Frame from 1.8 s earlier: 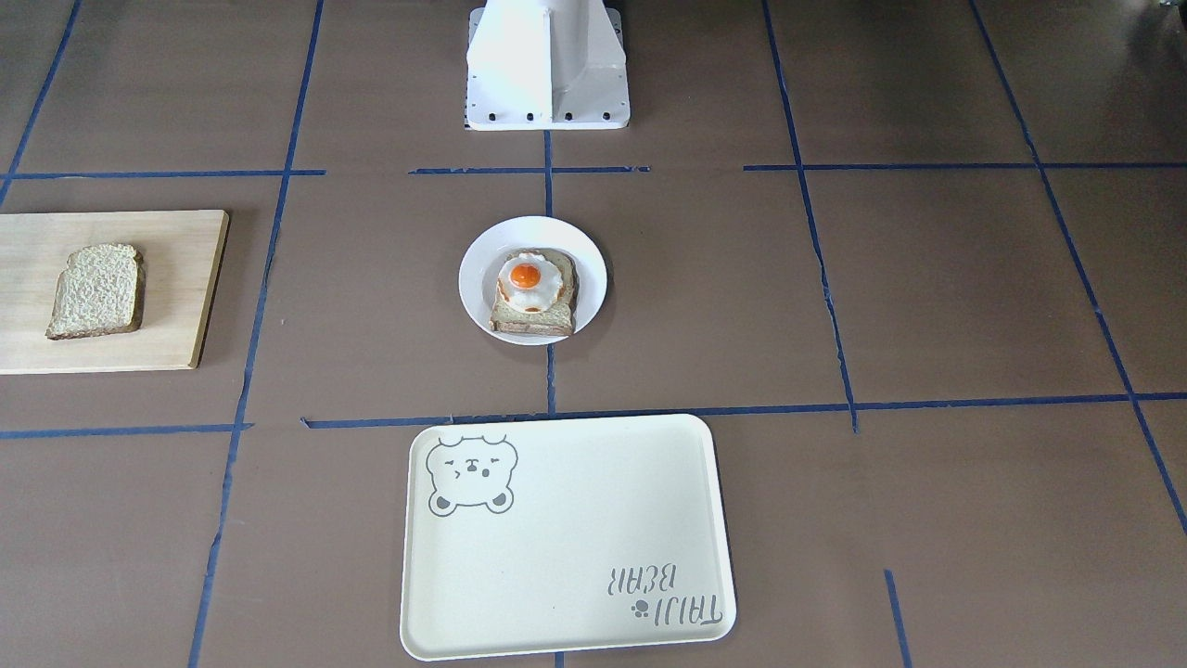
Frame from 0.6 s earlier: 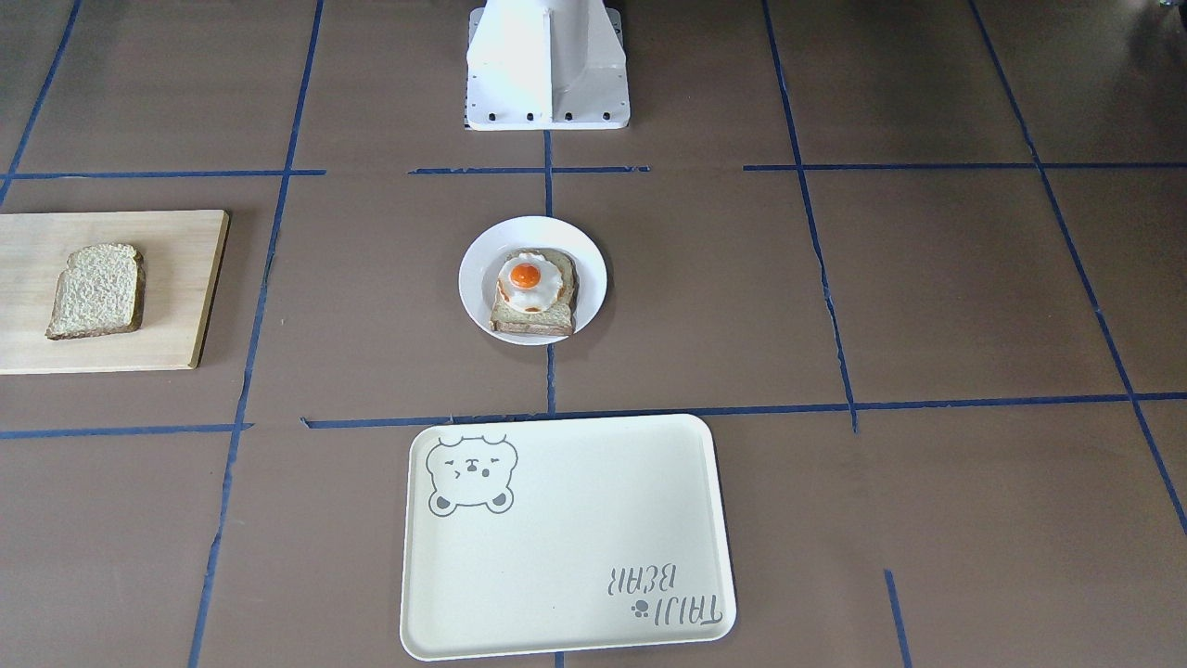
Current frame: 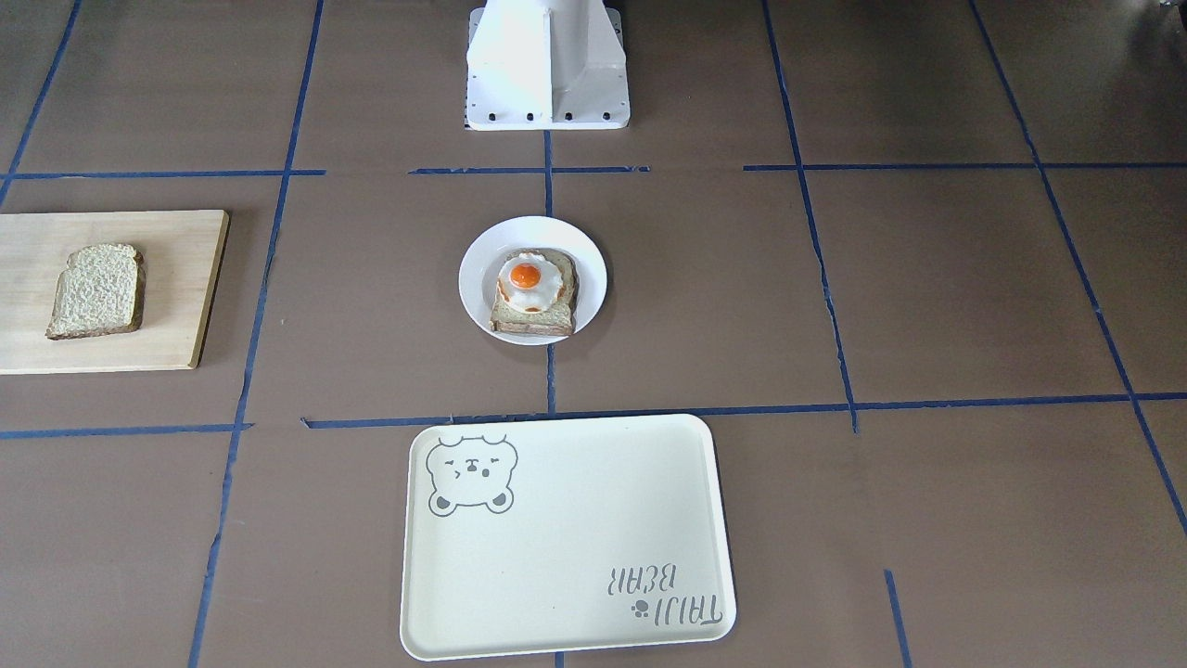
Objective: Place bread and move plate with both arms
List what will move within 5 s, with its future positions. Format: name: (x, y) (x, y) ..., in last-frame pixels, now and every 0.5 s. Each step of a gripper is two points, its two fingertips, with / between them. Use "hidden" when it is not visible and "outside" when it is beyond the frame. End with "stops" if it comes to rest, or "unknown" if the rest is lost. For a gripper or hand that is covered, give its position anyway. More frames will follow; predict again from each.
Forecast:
robot's right gripper: outside outside outside (19, 297)/outside (79, 302)/(27, 300) (78, 304)/(35, 302) (77, 304)/(37, 301) (73, 305)/(46, 303) (64, 304)/(57, 303) stops

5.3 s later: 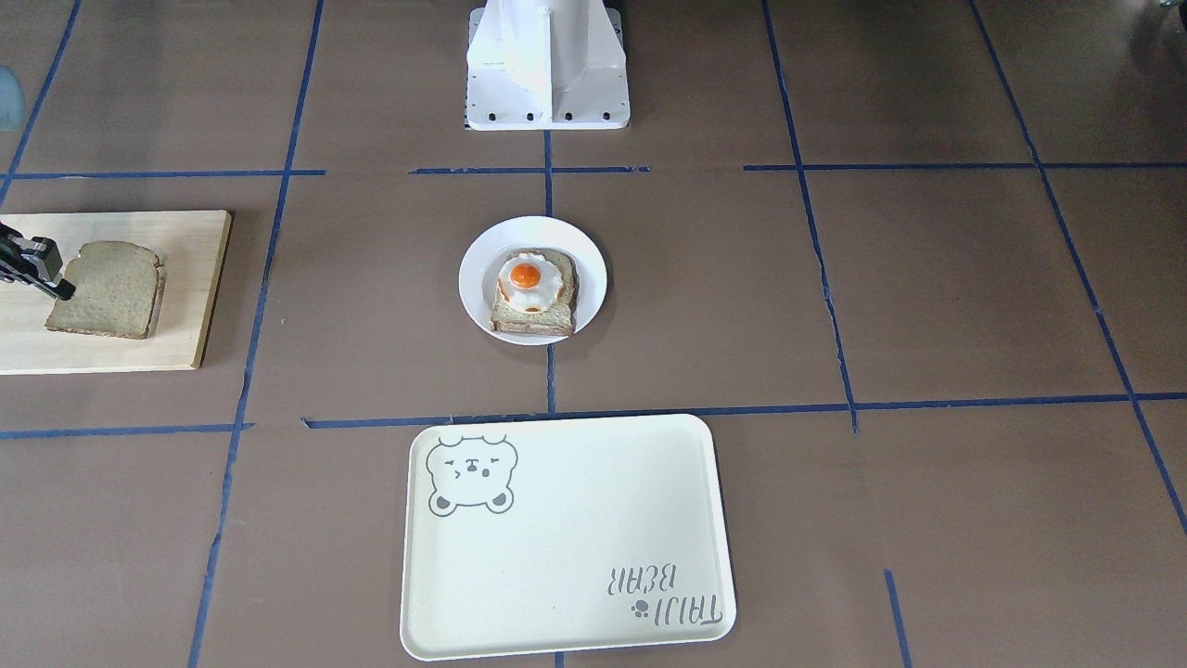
plain bread slice: (106, 291) (140, 294) (174, 296) (329, 286) (517, 271) (540, 279) (533, 282) stops
robot's left gripper: outside outside outside outside outside outside outside outside outside/(1183, 251) (1070, 283)/(1022, 275) (885, 288)/(844, 282)
robot's right gripper: (69, 294)/(66, 294) (67, 284)/(64, 285) (112, 297)/(110, 297) (338, 293)/(336, 294) (504, 265)/(502, 266) (512, 268)/(510, 268) (491, 270)/(489, 270) (497, 265)/(473, 270) (449, 285)/(396, 292) (339, 298)/(263, 304) (183, 294)/(89, 305)

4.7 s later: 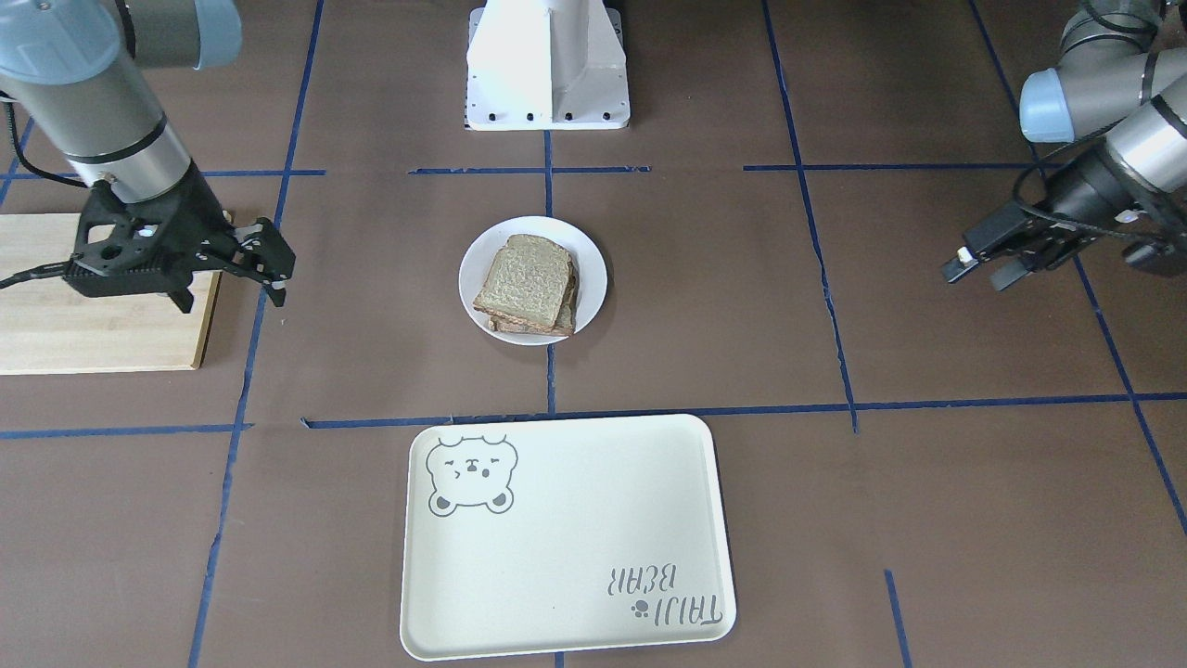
plain bread slice: (525, 282) (525, 282) (525, 282) (525, 282) (525, 282) (525, 282) (524, 282) (522, 283) (515, 284) (503, 285) (492, 288)
robot's left gripper: (993, 284)/(950, 277) (801, 280)/(763, 274) (690, 255)/(661, 250) (634, 256)/(609, 253) (614, 257)/(593, 257) (606, 256)/(586, 255) (595, 261)/(578, 260) (590, 265)/(574, 265) (580, 260)/(575, 259) (563, 239)/(561, 239) (558, 248)/(556, 248)
robot's right gripper: (277, 299)/(194, 306) (122, 285)/(25, 299) (82, 281)/outside (72, 282)/outside (66, 279)/outside (64, 279)/outside (63, 280)/outside (58, 281)/outside (56, 280)/outside (41, 279)/outside (34, 279)/outside

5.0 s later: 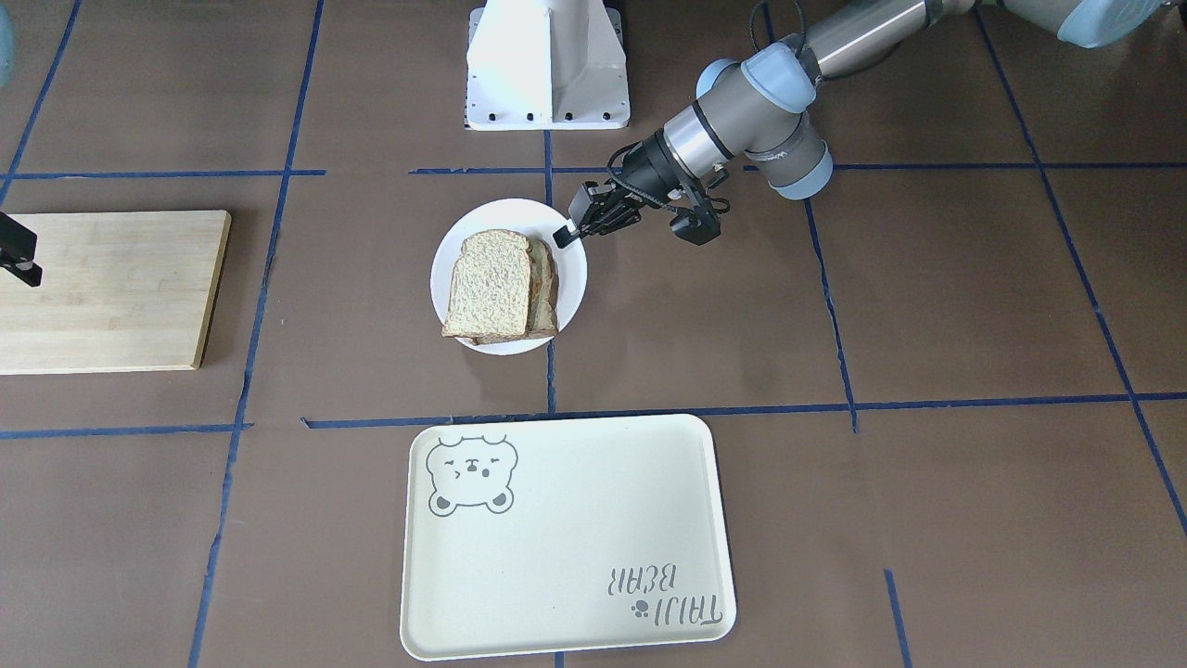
plain bread slice: (492, 286) (522, 383) (547, 463) (564, 511) (579, 553) stops
white round plate: (508, 276) (525, 368) (543, 444) (563, 491) (581, 533) stops
bread slice with fried egg: (510, 291) (537, 383) (561, 459) (578, 506) (594, 547) stops
robot's left gripper: (558, 247)/(556, 247) (559, 306)/(559, 306) (585, 424)/(585, 424) (601, 472)/(600, 473) (618, 456)/(606, 473) (697, 404)/(665, 425) (836, 320)/(773, 334) (1065, 279)/(985, 281) outside/(1140, 265) outside/(1179, 245) outside
robot's right gripper: (34, 279)/outside (28, 279)/outside (27, 280)/outside (26, 283)/outside (26, 283)/outside (23, 285)/outside outside outside outside outside outside

